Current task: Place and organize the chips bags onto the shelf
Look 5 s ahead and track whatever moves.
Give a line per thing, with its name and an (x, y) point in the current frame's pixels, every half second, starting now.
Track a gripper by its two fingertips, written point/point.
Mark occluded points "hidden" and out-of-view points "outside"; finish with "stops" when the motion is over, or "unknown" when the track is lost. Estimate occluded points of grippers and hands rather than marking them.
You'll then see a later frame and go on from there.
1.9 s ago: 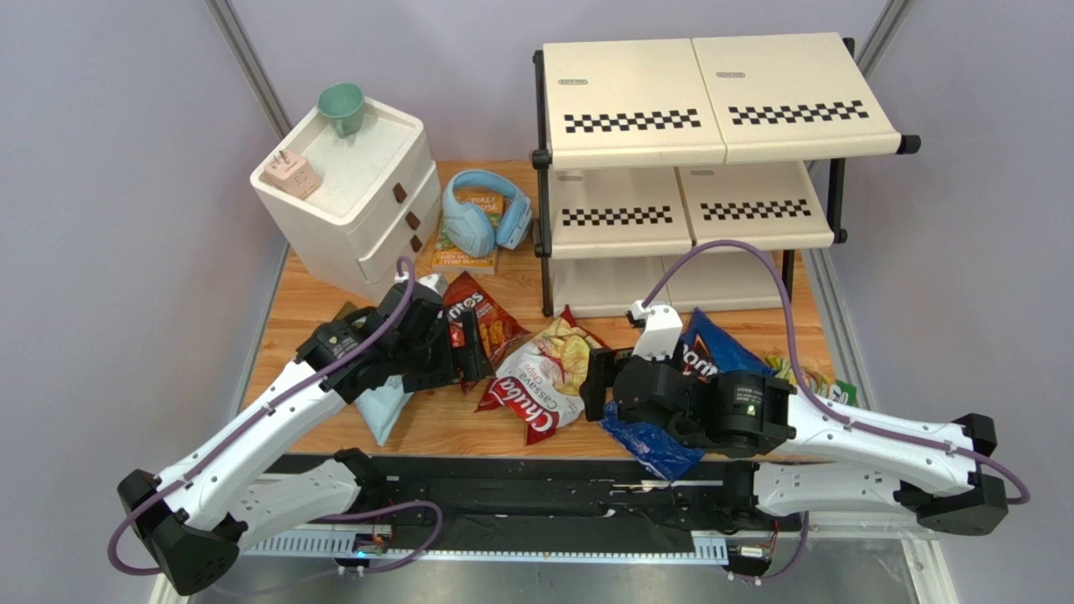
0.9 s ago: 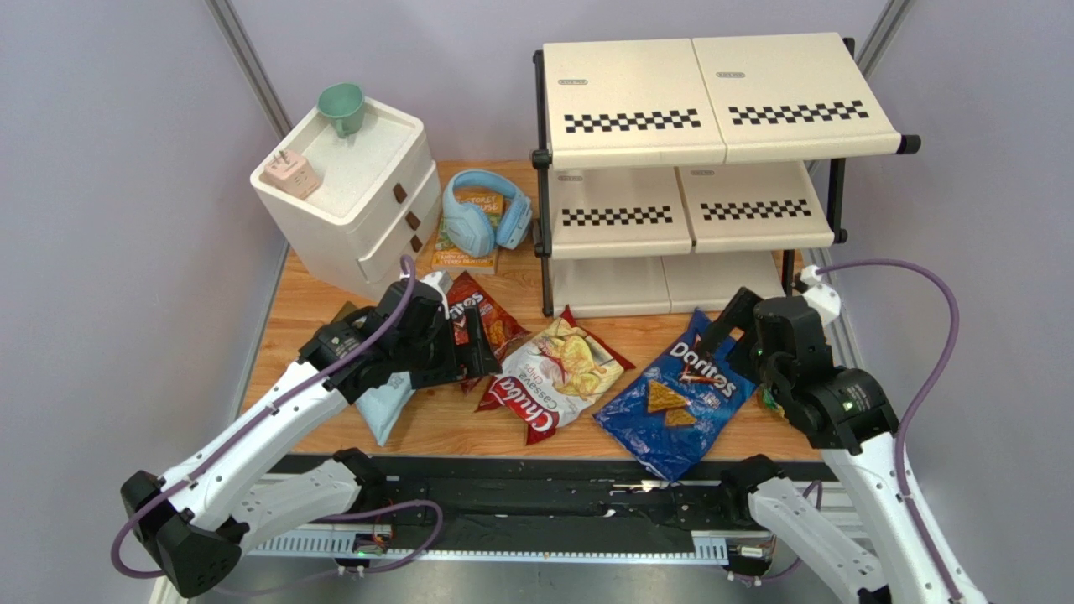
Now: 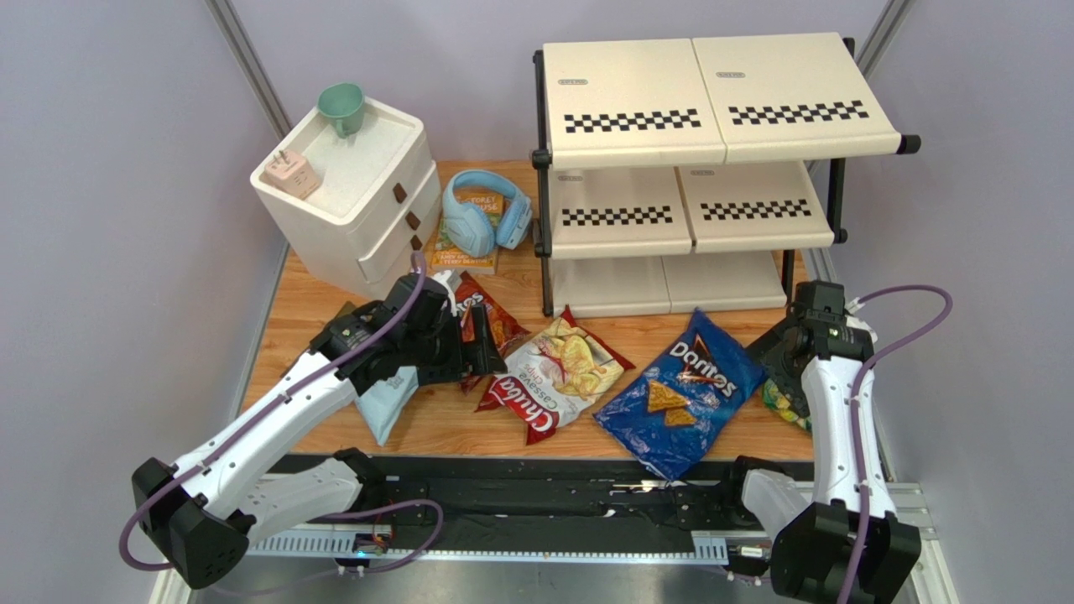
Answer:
green and yellow Fox's bag: (805, 393) (805, 393) (802, 396) (801, 404) (800, 410) (766, 404) (739, 417) (745, 421) (746, 424) (748, 427) (715, 386)
robot's left gripper: (463, 375)/(505, 367) (467, 378)/(506, 369) (463, 382)/(501, 371) (463, 382)/(500, 372) (463, 384)/(501, 373) (468, 382)/(505, 371) (479, 374)/(515, 366) (491, 372)/(528, 367) stops
robot's right gripper: (759, 366)/(793, 405) (783, 378)/(810, 412) (771, 385)/(799, 417) (774, 409)/(778, 415) (777, 405)/(777, 405) (781, 376)/(781, 376) (701, 352)/(702, 352) (722, 384)/(756, 412) (716, 392)/(743, 412) (725, 409)/(725, 409) (721, 373)/(721, 373)

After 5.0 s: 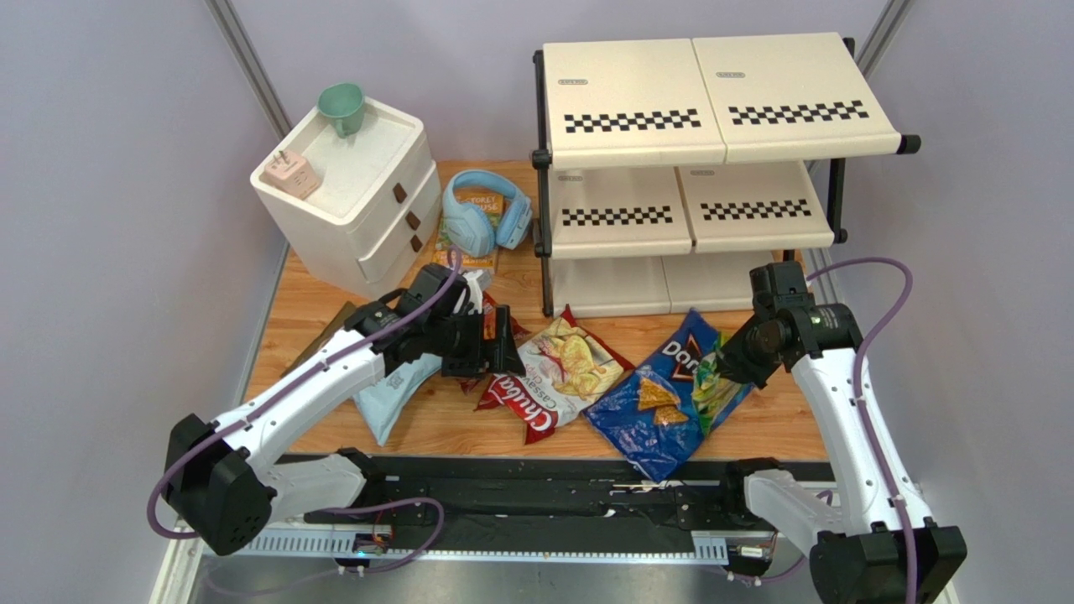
green and yellow Fox's bag: (718, 386) (664, 386) (660, 393) (660, 394) (660, 394) (660, 394) (660, 393) (658, 391) (653, 388) (635, 370) (632, 362)
robot's left gripper: (487, 374)/(524, 372) (520, 355)/(558, 364) (562, 370)/(595, 380) (593, 387)/(624, 395) (606, 392)/(635, 396) (617, 384)/(645, 386) (624, 388)/(650, 386) (631, 383)/(653, 379) (638, 380)/(638, 380) (616, 359)/(616, 359) (615, 351)/(615, 351)
robot's right gripper: (721, 373)/(721, 373) (651, 360)/(652, 360) (625, 348)/(643, 374) (661, 363)/(684, 389) (655, 390)/(673, 412) (655, 395)/(664, 415) (683, 373)/(689, 379) (681, 404)/(682, 405) (673, 414)/(675, 416) (662, 384)/(682, 408) (647, 386)/(661, 419)

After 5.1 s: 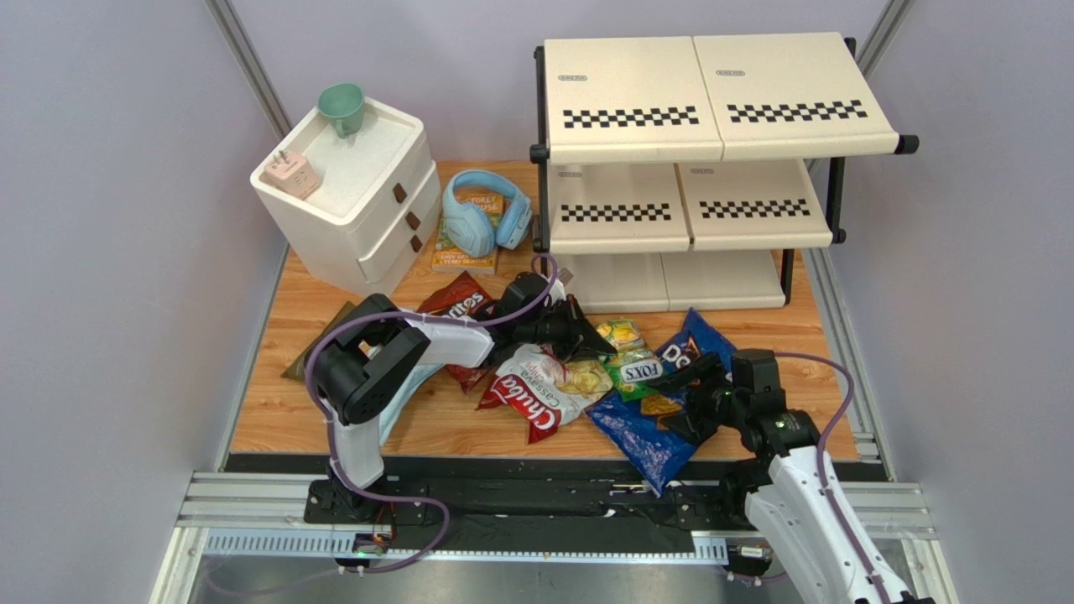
green and yellow Fox's bag: (633, 361) (633, 361) (631, 365) (630, 364) (640, 348) (675, 275) (724, 233) (733, 212) (732, 188) (736, 184) (743, 183)
robot's left gripper: (615, 350)/(615, 350) (617, 352)/(617, 352) (618, 359)/(618, 359) (620, 363)/(620, 363) (586, 341)/(607, 333) (535, 368)/(559, 363) (509, 370)/(534, 364) (508, 374)/(533, 367) (507, 380)/(532, 373) (507, 381)/(530, 375) (499, 379)/(524, 373)
robot's right gripper: (647, 385)/(661, 419) (641, 364)/(651, 398) (632, 360)/(640, 393) (636, 369)/(636, 371) (651, 357)/(652, 358) (687, 278)/(688, 279) (747, 237)/(748, 238) (748, 216)/(749, 217) (744, 192)/(748, 199) (735, 174)/(756, 210) (737, 245)/(762, 282)

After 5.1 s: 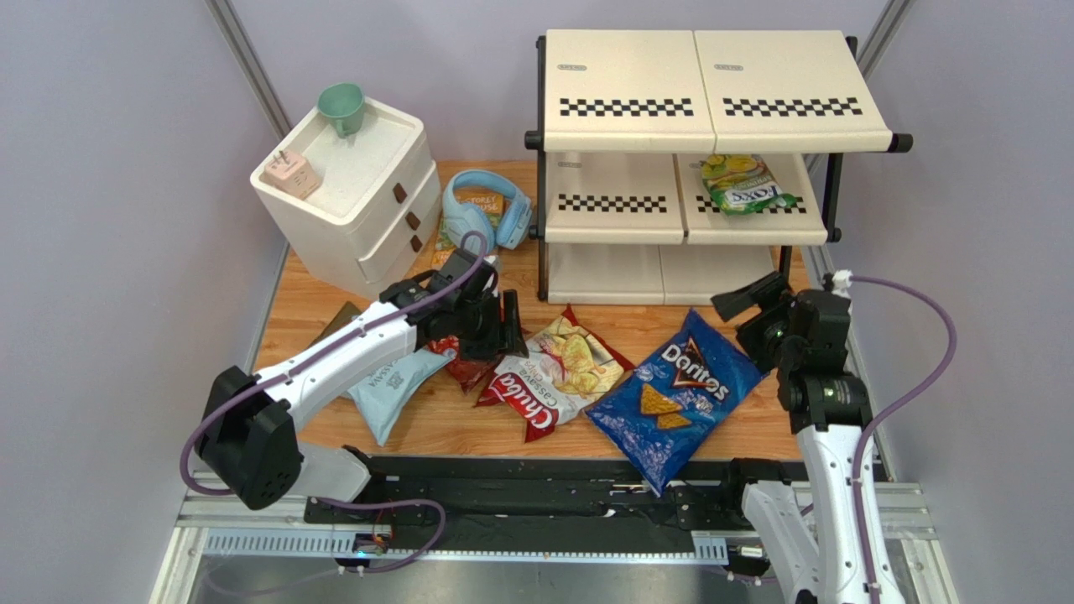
red and white Chuba chips bag: (552, 374) (552, 374) (552, 374) (560, 383) (566, 372) (564, 368) (562, 347) (583, 340) (591, 347) (599, 355) (602, 361)
robot's left gripper: (498, 358)/(527, 354) (507, 347)/(538, 350) (518, 346)/(547, 350) (529, 376)/(550, 378) (562, 355)/(562, 355) (558, 350)/(558, 350) (546, 327)/(546, 327) (569, 311)/(569, 311) (578, 317)/(578, 317) (587, 324)/(587, 324) (589, 335)/(589, 335)
robot's right gripper: (713, 298)/(738, 332) (647, 363)/(677, 382) (644, 370)/(675, 388) (644, 377)/(674, 396) (645, 376)/(675, 396) (644, 366)/(675, 390) (622, 350)/(644, 388) (601, 353)/(616, 397) (593, 349)/(605, 395) (603, 346)/(611, 385) (607, 356)/(608, 359)

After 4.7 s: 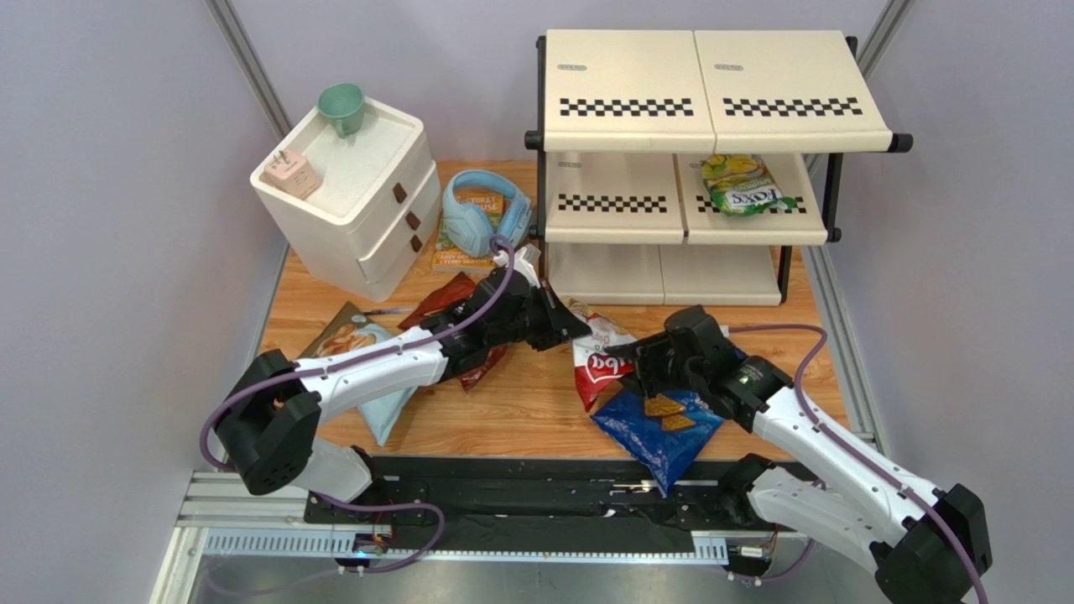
red and white Chuba chips bag: (602, 359) (602, 362) (601, 366) (613, 363) (633, 365) (641, 378) (638, 391) (638, 397) (638, 402) (635, 403) (636, 393)
robot's left gripper: (591, 329)/(591, 329) (589, 344)/(589, 344) (594, 352)/(594, 352) (538, 367)/(560, 360) (495, 373)/(517, 364) (538, 389)/(563, 375) (576, 410)/(600, 394) (604, 394)/(626, 380) (615, 393)/(615, 393) stops
robot's right gripper: (608, 354)/(611, 370) (603, 347)/(615, 379) (603, 357)/(607, 365) (629, 361)/(629, 361) (665, 352)/(666, 352) (660, 392)/(660, 392) (657, 408)/(657, 408) (642, 414)/(642, 415) (636, 411)/(651, 434) (633, 409)/(650, 439) (646, 400)/(647, 401)

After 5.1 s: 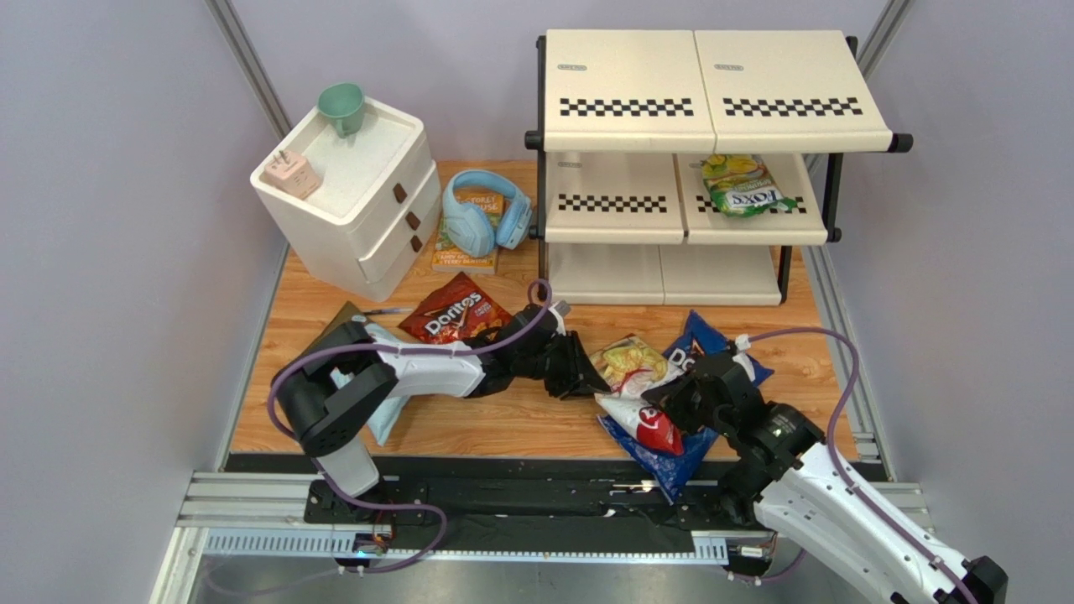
red and white Chuba chips bag: (636, 391) (656, 366) (699, 315) (708, 300) (712, 281) (713, 270) (715, 272) (716, 276) (719, 279) (719, 276) (718, 260)
robot's left gripper: (604, 392)/(610, 389) (526, 372)/(544, 362) (492, 376)/(511, 365) (497, 379)/(516, 370) (500, 377)/(518, 369) (499, 379)/(516, 372) (499, 371)/(517, 365) (502, 374)/(520, 368) stops
robot's right gripper: (647, 399)/(647, 399) (671, 355)/(671, 355) (713, 302)/(713, 303) (722, 274)/(723, 275) (723, 275)/(723, 276) (718, 265)/(718, 266) (713, 266)/(720, 285) (711, 284)/(719, 304) (718, 299)/(719, 301) (721, 308)/(721, 308) (722, 277)/(722, 278)

